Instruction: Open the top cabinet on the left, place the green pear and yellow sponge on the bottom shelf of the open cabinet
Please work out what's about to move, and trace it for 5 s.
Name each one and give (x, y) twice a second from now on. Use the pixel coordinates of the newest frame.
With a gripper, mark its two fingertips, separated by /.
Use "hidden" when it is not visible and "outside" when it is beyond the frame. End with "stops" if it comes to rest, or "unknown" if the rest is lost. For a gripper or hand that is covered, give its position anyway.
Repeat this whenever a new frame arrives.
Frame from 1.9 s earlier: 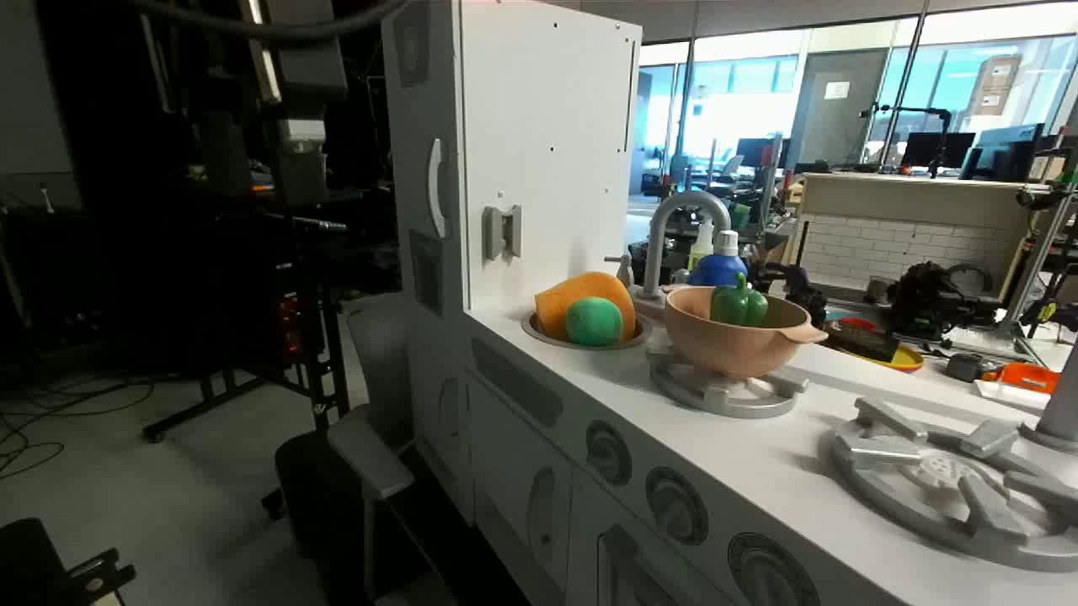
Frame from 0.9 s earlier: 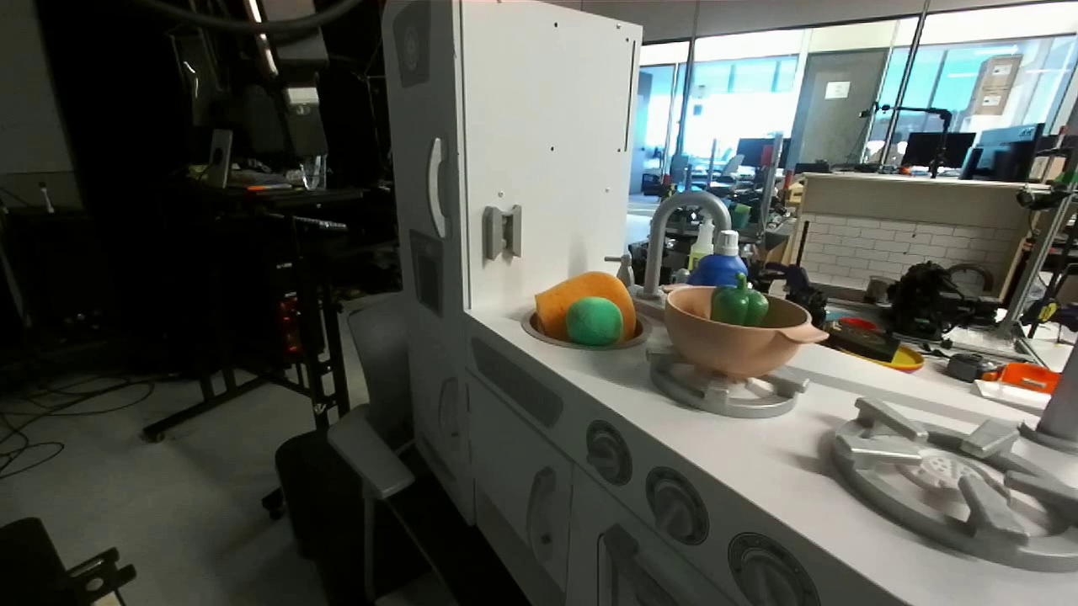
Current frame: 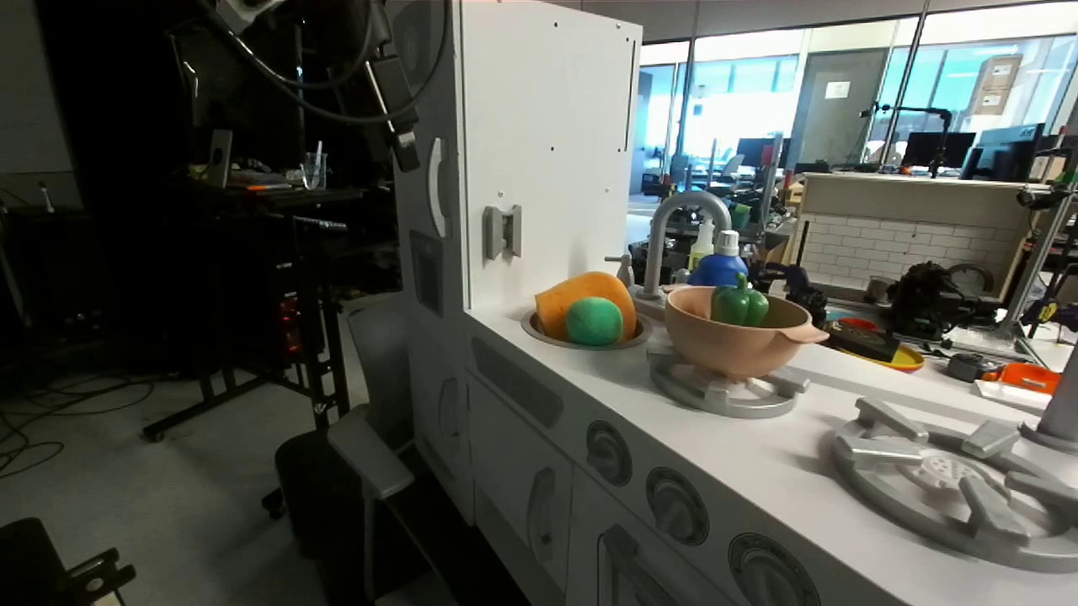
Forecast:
white cabinet door: (426, 168) (426, 168) (426, 168) (426, 168) (426, 168) (426, 168) (421, 169) (407, 170) (382, 172) (351, 172) (326, 167)
gripper: (411, 169)/(383, 161) (425, 162)/(393, 160) (442, 178)/(410, 176) (447, 179)/(415, 177) (449, 185)/(429, 184) (445, 187)/(440, 186) (435, 187)/(431, 186) (409, 188)/(407, 188) (366, 190)/(367, 189) (324, 191)/(326, 189) (208, 210)/(217, 205)

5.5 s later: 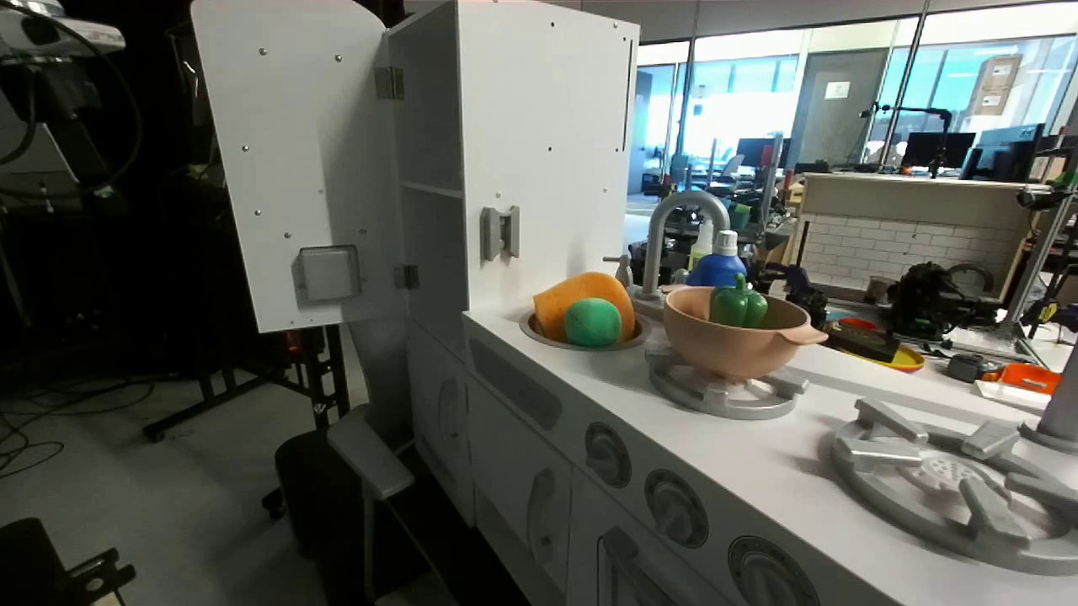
green pear: (591, 323) (591, 323) (591, 323) (591, 323) (591, 323) (591, 323) (591, 323) (588, 324) (586, 320) (578, 299) (531, 273)
gripper: (120, 215)/(123, 212) (161, 140)/(151, 162) (306, 131)/(274, 164) (466, 185)/(409, 207) (557, 255)/(488, 259) (597, 294)/(527, 289) (620, 317)/(551, 313) (620, 322)/(564, 320) (601, 325)/(581, 324) (596, 298)/(582, 298) (556, 270)/(542, 271)

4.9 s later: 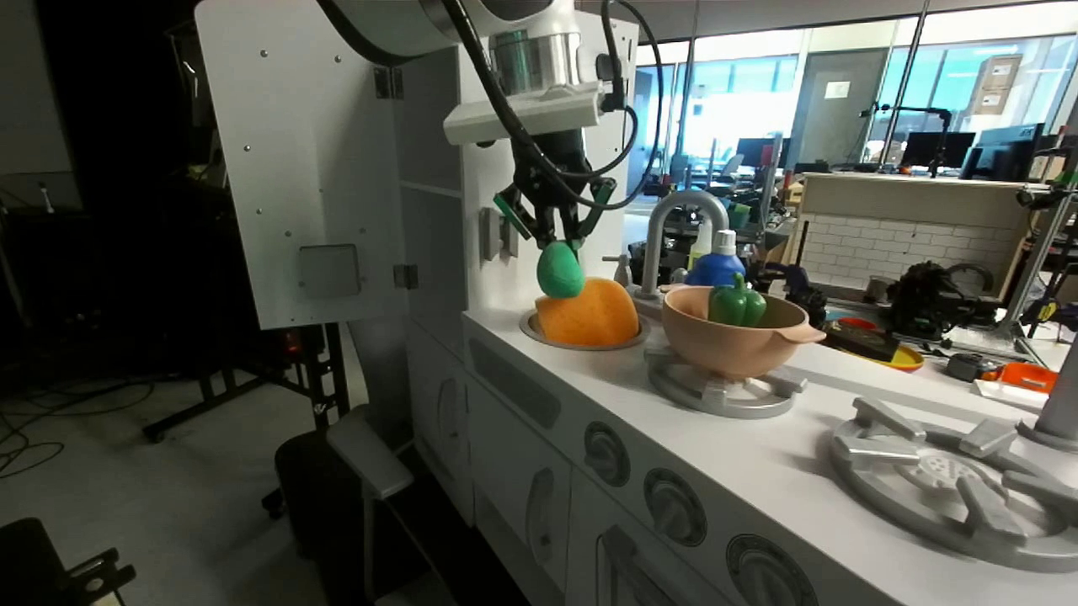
green pear: (561, 269) (447, 284) (359, 273) (358, 260) (398, 260) (399, 285) (431, 306) (450, 291) hidden hidden hidden
gripper: (573, 270)/(559, 271) (467, 286)/(452, 287) (365, 274)/(351, 274) (361, 255)/(351, 254) (414, 249)/(405, 249) (398, 277)/(391, 277) (439, 299)/(433, 299) (475, 270)/(469, 270) (487, 267)/(474, 268) (485, 257)/(463, 260) (471, 264)/(445, 273)

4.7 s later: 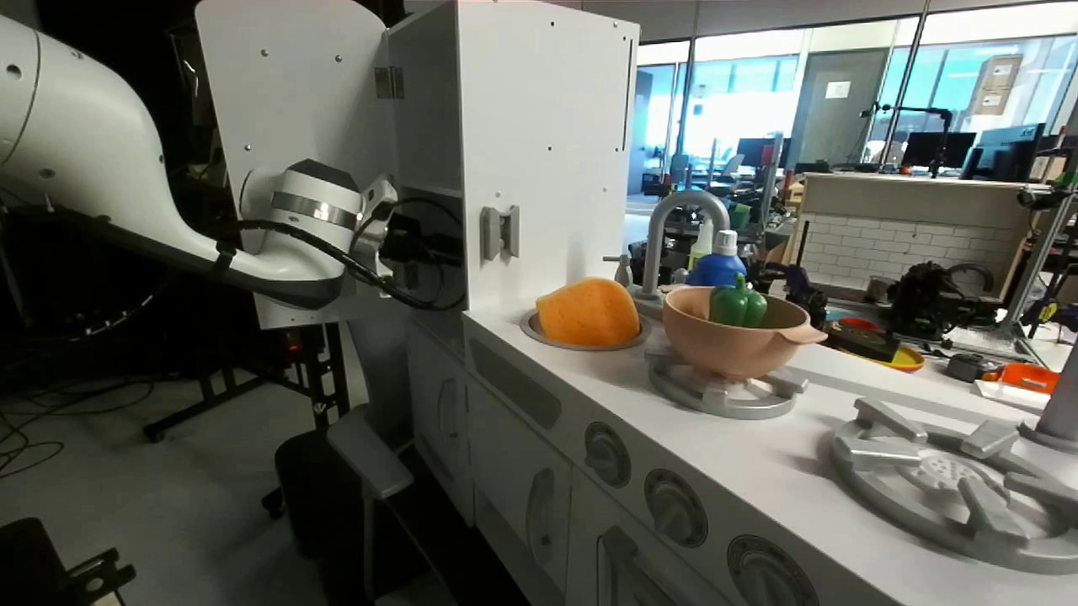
gripper: (481, 258)/(458, 261) (465, 257)/(437, 269) (435, 242)/(397, 260) (436, 233)/(379, 256) (429, 214)/(347, 236) (507, 159)/(418, 185) (595, 208)/(512, 225) (618, 287)/(552, 277) (594, 285)/(549, 266) (607, 306)/(570, 284) (614, 305)/(579, 282)

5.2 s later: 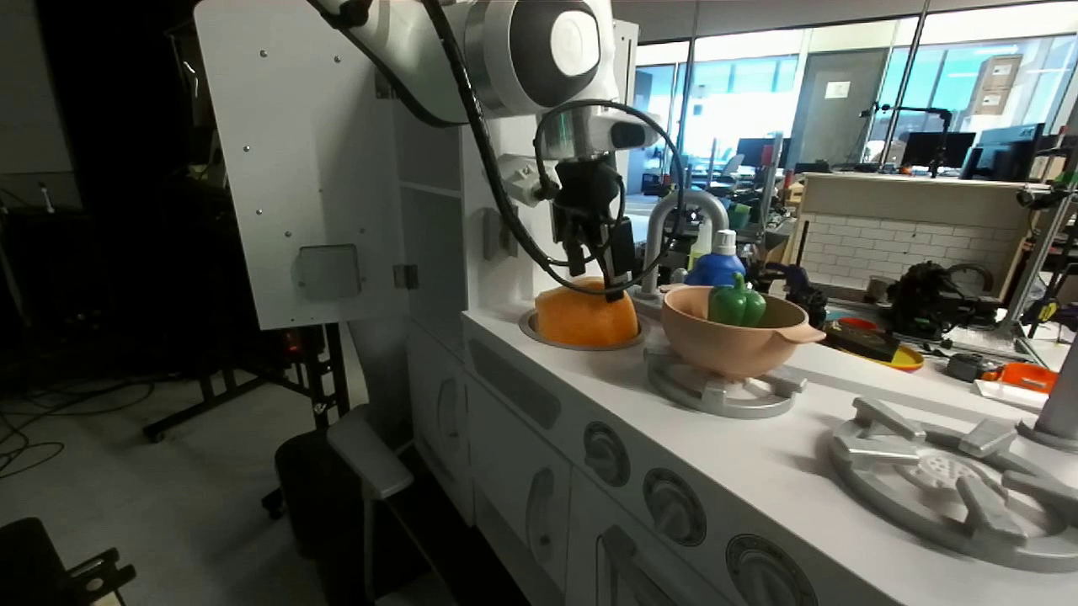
yellow sponge: (588, 313) (586, 313) (587, 314) (588, 312) (589, 305) (571, 286) (516, 245) (431, 255) (376, 266) (389, 256) (402, 261)
gripper: (613, 300)/(578, 277) (599, 301)/(565, 280) (594, 315)/(561, 292) (595, 321)/(576, 308) (590, 318)/(584, 315) (585, 267)/(579, 266) (525, 225)/(517, 225) (435, 249)/(426, 248) (367, 259)/(358, 260) (395, 241)/(389, 242) (392, 258)/(387, 260)

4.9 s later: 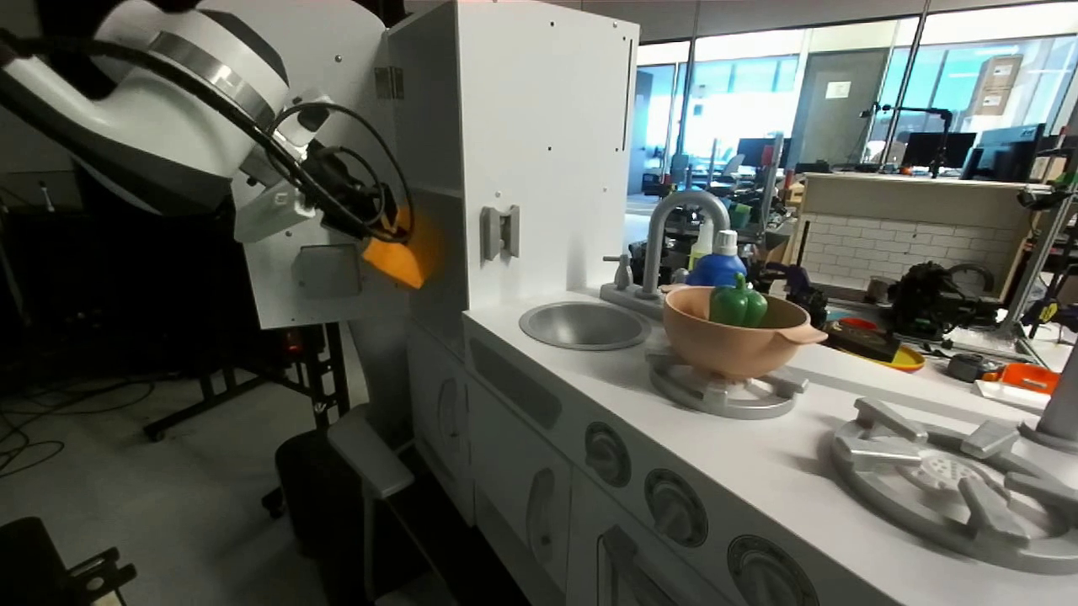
yellow sponge: (403, 249) (401, 292) (441, 275) (464, 284) (468, 293) (467, 299) stops
gripper: (402, 241)/(397, 243) (395, 287)/(391, 289) (452, 262)/(449, 264) (489, 274)/(485, 276) (495, 273)/(486, 277) (480, 252)/(459, 262) (464, 255)/(440, 270) (436, 246)/(405, 266) (411, 234)/(368, 257) (344, 214)/(276, 234) (201, 229)/(95, 231)

